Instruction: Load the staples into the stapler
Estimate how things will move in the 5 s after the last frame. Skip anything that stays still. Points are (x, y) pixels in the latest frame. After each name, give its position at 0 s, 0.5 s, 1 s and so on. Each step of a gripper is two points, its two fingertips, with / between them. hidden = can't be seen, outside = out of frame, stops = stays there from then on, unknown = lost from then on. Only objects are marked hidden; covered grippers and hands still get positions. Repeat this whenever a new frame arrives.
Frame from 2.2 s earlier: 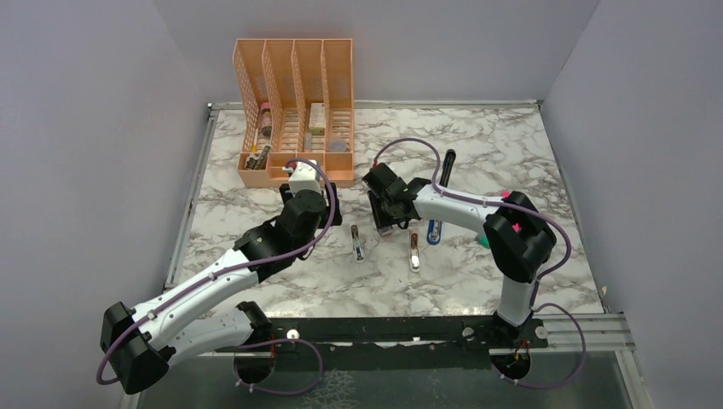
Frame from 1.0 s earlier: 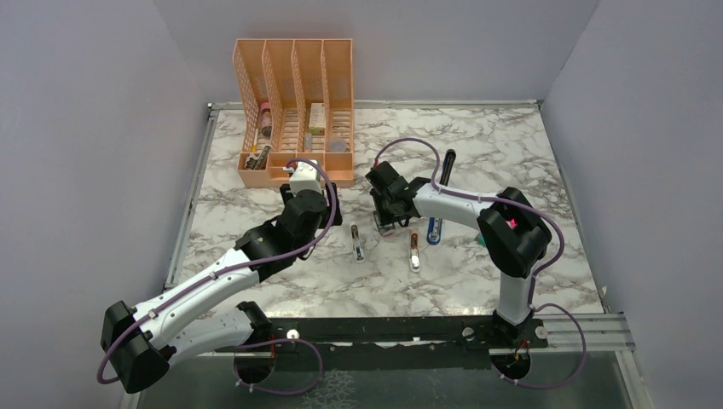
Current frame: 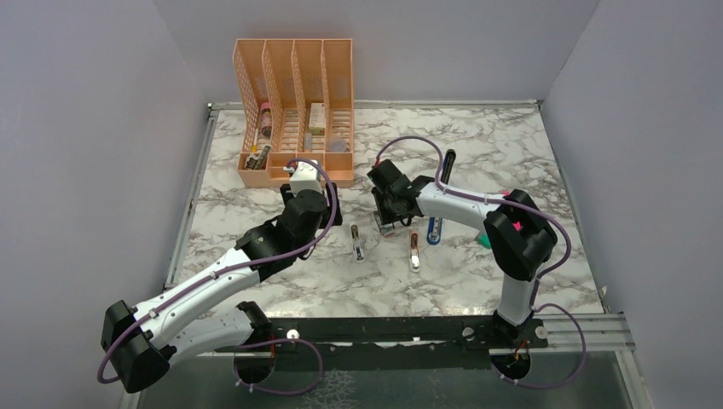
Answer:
robot's right gripper: (383, 220)/(390, 218) (382, 223)/(392, 220) (384, 223)/(390, 221) (384, 220)/(391, 219) (387, 229)/(393, 226) (387, 259)/(393, 255) (386, 259)/(397, 254) (387, 258)/(399, 253) (390, 263)/(402, 259) stops

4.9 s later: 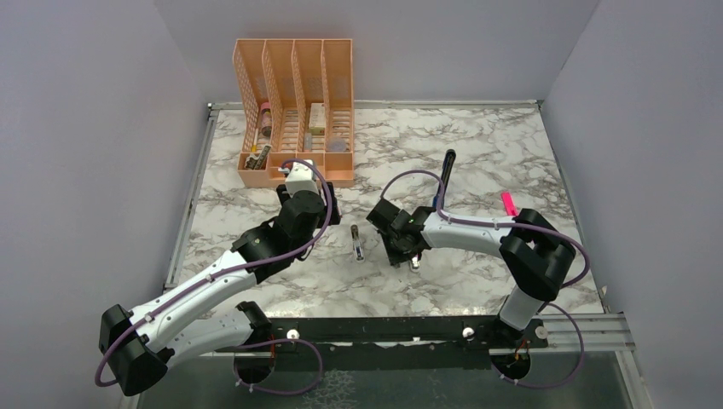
robot's left gripper: (308, 200)/(334, 199) (303, 195)/(329, 194) (292, 195)/(319, 192) (291, 196)/(318, 193) (291, 196)/(318, 193) (291, 196)/(318, 193) (291, 196)/(318, 193) (292, 197)/(318, 194) (319, 243)/(341, 240) (341, 254)/(349, 252) (353, 254)/(355, 254)
robot's right gripper: (393, 262)/(398, 261) (383, 249)/(387, 248) (355, 242)/(359, 242) (355, 245)/(359, 244) (355, 247)/(360, 246) (356, 247)/(360, 247) (355, 250)/(363, 248) (355, 236)/(364, 234) (350, 215)/(369, 212) (345, 218)/(359, 216) (344, 221)/(356, 218)

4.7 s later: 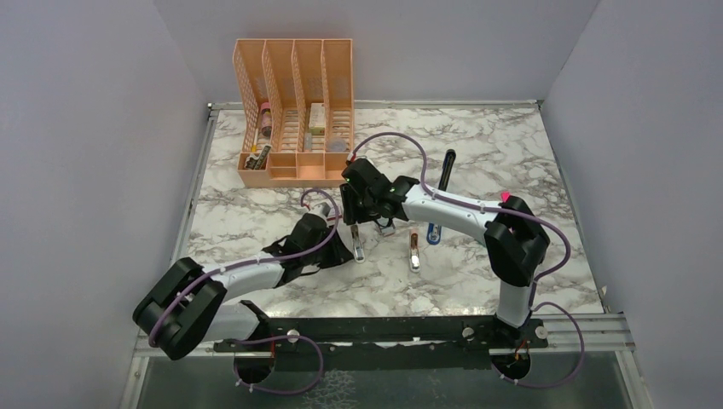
robot's right gripper: (345, 220)/(357, 217) (345, 221)/(354, 219) (349, 229)/(357, 227) (349, 228)/(363, 224) (346, 225)/(357, 223) (352, 228)/(359, 226) (359, 242)/(365, 240) (361, 261)/(365, 260) (360, 254)/(368, 252) stops

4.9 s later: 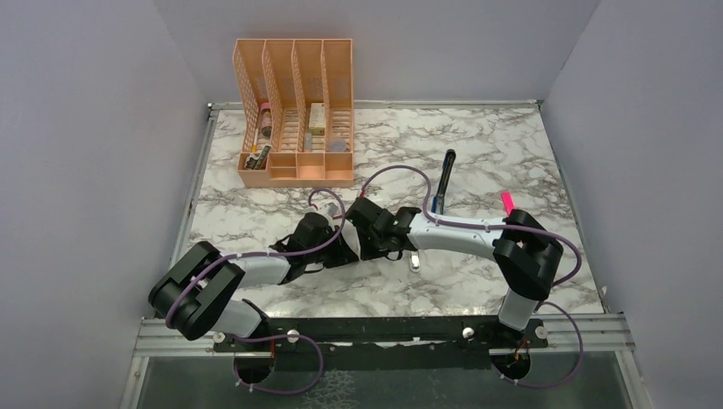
robot's left gripper: (358, 257)/(358, 257) (350, 248)/(350, 248) (356, 221)/(371, 218) (388, 246)/(399, 244) (402, 254)/(407, 253) (407, 256)/(409, 255) (409, 263)/(412, 262) stops
robot's right gripper: (364, 255)/(368, 254) (359, 240)/(372, 238) (398, 220)/(419, 220) (416, 226)/(435, 227) (410, 225)/(425, 224) (409, 224)/(421, 224) (407, 227)/(419, 226) (408, 231)/(419, 230) (409, 232)/(418, 231) (412, 236)/(418, 235) (415, 248)/(420, 247)

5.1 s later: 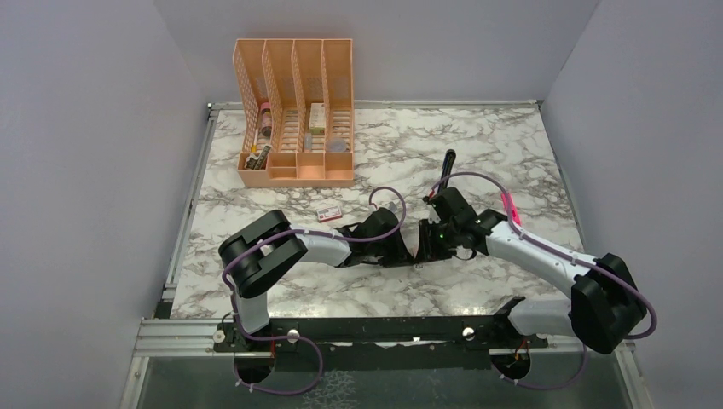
robot's left gripper: (412, 260)/(412, 260) (412, 260)/(412, 260) (405, 258)/(406, 258) (402, 256)/(403, 255) (400, 257)/(402, 257) (397, 256)/(399, 255) (400, 229)/(410, 228) (378, 201)/(400, 201) (399, 210)/(413, 211) (414, 220)/(424, 220) (417, 229)/(424, 230)
robot's right gripper: (417, 260)/(423, 259) (418, 265)/(424, 265) (415, 264)/(420, 264) (412, 246)/(425, 246) (417, 256)/(423, 256) (418, 237)/(429, 237) (449, 176)/(462, 181) (445, 141)/(469, 150) (446, 150)/(460, 153) (445, 152)/(459, 155) (445, 156)/(454, 158)

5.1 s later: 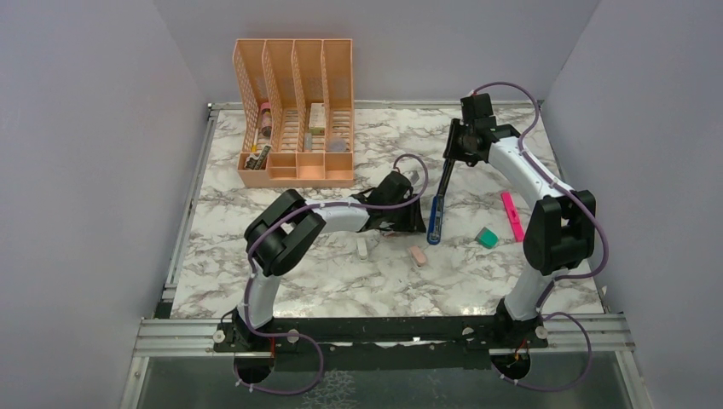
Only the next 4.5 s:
blue and black stapler: (441, 197) (439, 198) (441, 202) (442, 212) (442, 217) (441, 215) (440, 212) stops
robot's left gripper: (418, 230)/(425, 230) (429, 232)/(432, 232) (432, 232)/(433, 232) (434, 230)/(436, 230) (435, 228)/(436, 228) (435, 227)/(437, 227) (429, 226)/(431, 226) (419, 215)/(423, 214) (378, 201)/(399, 203) (288, 187)/(325, 186)
robot's right gripper: (445, 156)/(454, 158) (442, 158)/(450, 159) (441, 165)/(450, 166) (448, 189)/(457, 190) (444, 211)/(453, 212) (441, 228)/(450, 230) (436, 229)/(445, 231) (432, 217)/(447, 220) (433, 198)/(465, 204) (471, 184)/(505, 190)

